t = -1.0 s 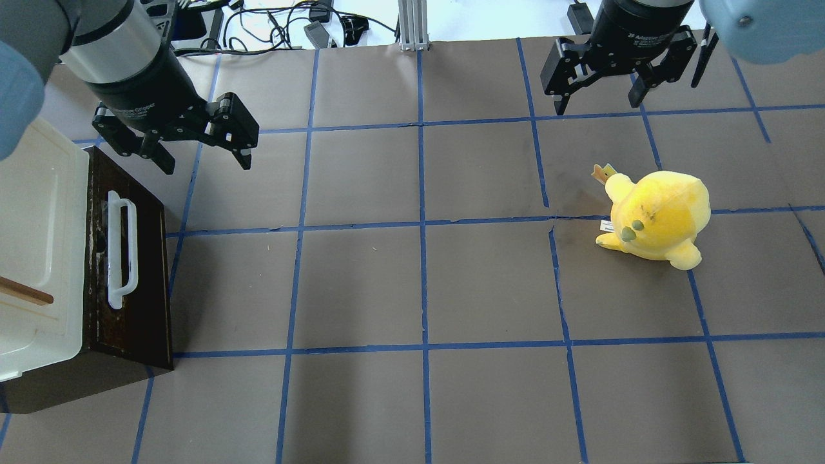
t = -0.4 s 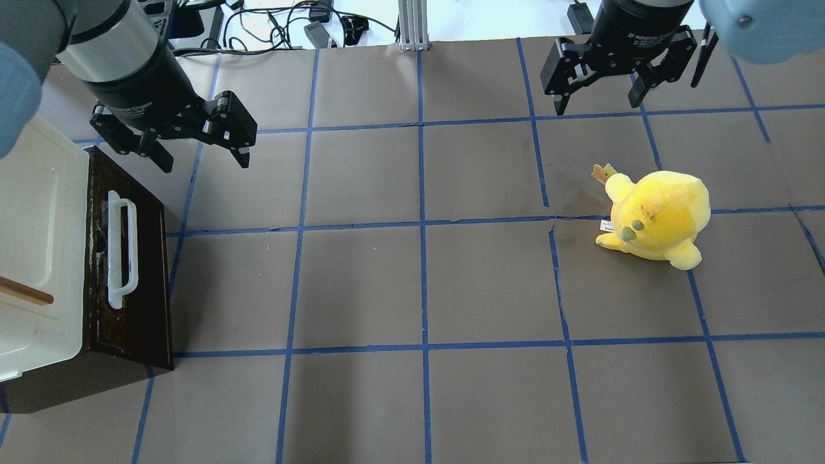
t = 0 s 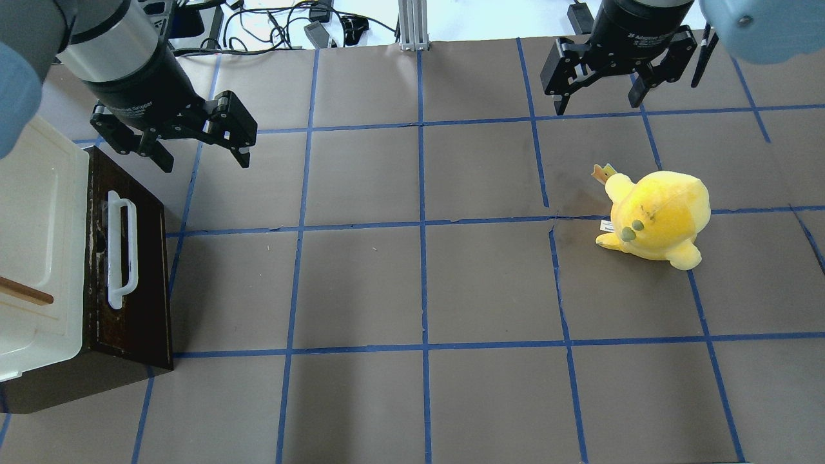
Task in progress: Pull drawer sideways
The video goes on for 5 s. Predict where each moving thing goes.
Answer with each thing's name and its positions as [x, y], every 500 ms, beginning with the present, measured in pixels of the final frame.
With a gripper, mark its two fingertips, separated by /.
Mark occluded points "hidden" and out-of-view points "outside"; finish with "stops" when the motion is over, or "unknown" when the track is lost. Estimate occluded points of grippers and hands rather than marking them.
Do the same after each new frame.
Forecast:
dark wooden drawer with white handle: [77, 258] [77, 258] [77, 258] [77, 258] [77, 258] [77, 258] [77, 258] [77, 258] [80, 257] [90, 256] [99, 254]
robot's left gripper: [175, 168]/[245, 163] [176, 169]/[246, 163] [194, 188]/[259, 184] [199, 228]/[260, 234] [171, 235]/[224, 259] [144, 241]/[186, 272] [123, 235]/[162, 268] [105, 241]/[139, 269] [115, 255]/[123, 262] [124, 255]/[128, 258] [134, 252]/[138, 255]

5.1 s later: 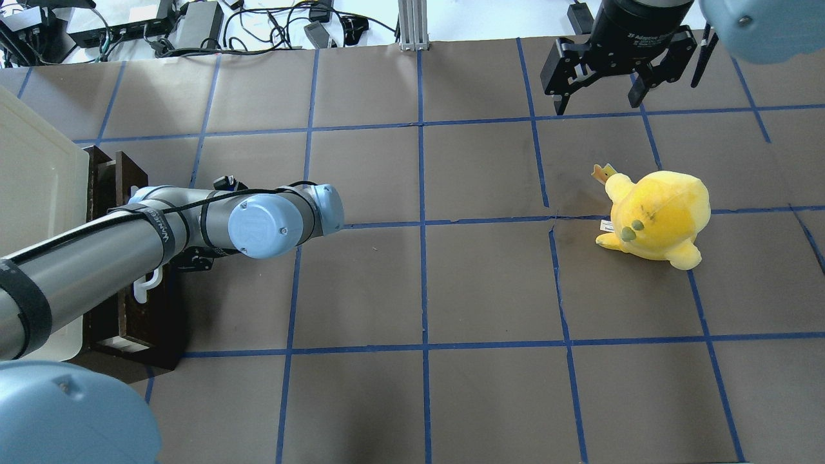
dark wooden drawer with white handle: [102, 254] [111, 250] [120, 250] [129, 248] [136, 247] stops
robot's left gripper: [136, 251]/[140, 254] [146, 245]/[149, 248] [155, 246]/[159, 249] [166, 243]/[169, 246] [175, 240]/[178, 243] [179, 238]/[182, 241] [181, 230]/[204, 250] [226, 206]/[273, 234] [238, 203]/[303, 219] [213, 191]/[282, 185] [189, 183]/[258, 176]

